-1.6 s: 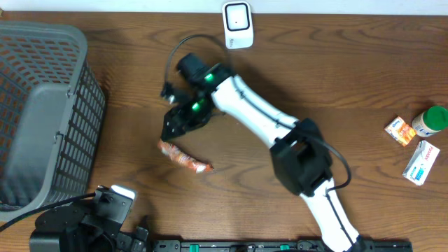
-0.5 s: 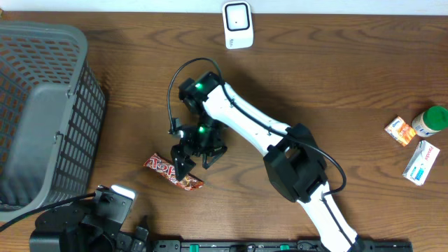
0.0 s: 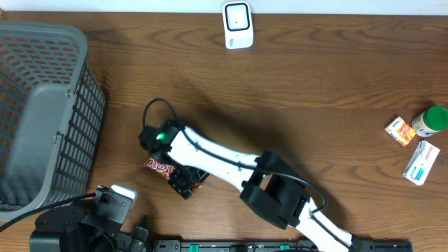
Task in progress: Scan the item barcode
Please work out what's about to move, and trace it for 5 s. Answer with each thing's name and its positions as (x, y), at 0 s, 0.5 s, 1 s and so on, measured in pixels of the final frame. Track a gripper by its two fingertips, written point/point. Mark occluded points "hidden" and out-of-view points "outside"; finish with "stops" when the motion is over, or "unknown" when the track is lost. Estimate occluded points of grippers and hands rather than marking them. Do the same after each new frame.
red candy bar: (174, 173) (174, 175) (175, 176) (176, 178) (185, 152) (194, 137) (198, 131) (198, 131) (196, 133) stops
robot's right gripper: (192, 194)/(211, 176) (186, 193)/(202, 176) (188, 191)/(191, 187) (192, 191)/(192, 191) (199, 156)/(199, 156) (231, 120)/(245, 120) (204, 127)/(223, 119) (181, 114)/(196, 102) (177, 111)/(190, 99) (169, 125)/(183, 110) (178, 119)/(191, 105)

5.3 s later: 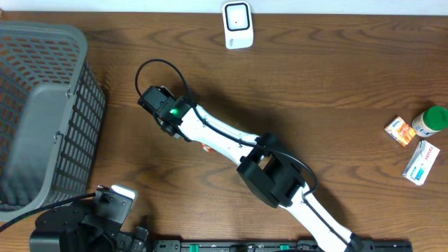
red candy bar: (194, 131) (187, 141) (188, 152) (188, 154) (195, 149) (199, 146) stops
robot's right gripper: (183, 117)/(187, 113) (165, 131)/(166, 130) (189, 109)/(209, 104) (183, 135)/(183, 135) (170, 153)/(170, 153) (176, 155)/(176, 155) (185, 130)/(185, 130) (192, 122)/(192, 122) (190, 130)/(190, 130) (190, 132)/(190, 132) (188, 136)/(188, 136)

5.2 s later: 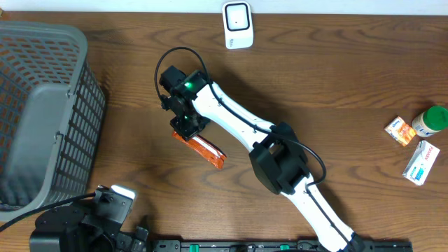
red candy bar: (199, 146) (204, 149) (204, 149) (204, 149) (199, 156) (201, 147) (205, 135) (209, 125) stops
robot's right gripper: (188, 136)/(188, 136) (193, 135)/(193, 135) (192, 147)/(210, 133) (213, 142)/(226, 134) (198, 163)/(210, 156) (202, 168)/(208, 166) (208, 156)/(208, 156) (217, 135)/(236, 125) (213, 134)/(232, 126) (196, 129)/(218, 124) (200, 135)/(221, 132)

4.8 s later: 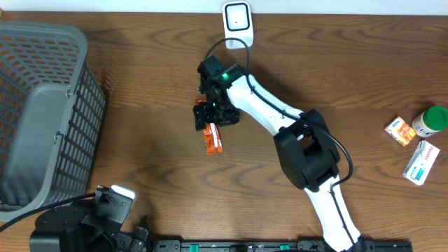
red candy bar: (209, 126) (209, 126) (211, 128) (219, 134) (230, 146) (235, 153) (231, 98) (263, 14) (256, 27) (254, 34) (256, 40)
robot's right gripper: (199, 129)/(220, 127) (198, 133)/(217, 131) (208, 133)/(208, 133) (227, 140)/(227, 140) (235, 151)/(235, 151) (242, 158)/(242, 158) (241, 98)/(241, 98) (266, 19)/(266, 19) (263, 24)/(263, 24) (259, 32)/(259, 32) (261, 38)/(261, 38)

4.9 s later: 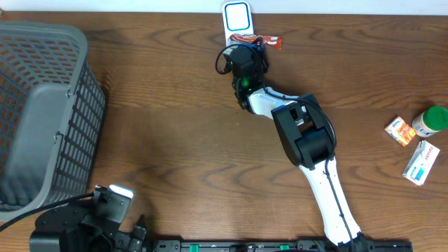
red candy bar: (255, 41) (257, 37) (258, 32) (251, 36) (218, 68) (208, 81) (205, 88) (204, 91) (202, 95) hidden hidden
robot's right gripper: (261, 39)/(261, 39) (261, 29)/(261, 29) (264, 28)/(264, 28) (262, 32)/(262, 32) (219, 70)/(219, 70) (207, 105)/(212, 83) (194, 112)/(213, 90) (218, 97)/(233, 73) (210, 115)/(218, 89) (211, 106)/(211, 105) (213, 59)/(213, 59)

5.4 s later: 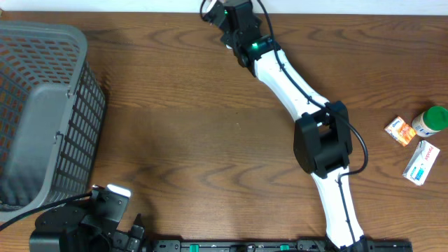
red candy bar: hidden (241, 11) (245, 14) hidden hidden hidden (393, 109) stops
robot's right gripper: (238, 17)/(238, 17) (252, 33)/(252, 33) (257, 43)/(257, 43) (364, 50)/(364, 50) (427, 104)/(428, 105) (443, 28)/outside outside (411, 165)/outside (391, 128)/outside (365, 93)/(435, 69) (347, 123)/(400, 118)

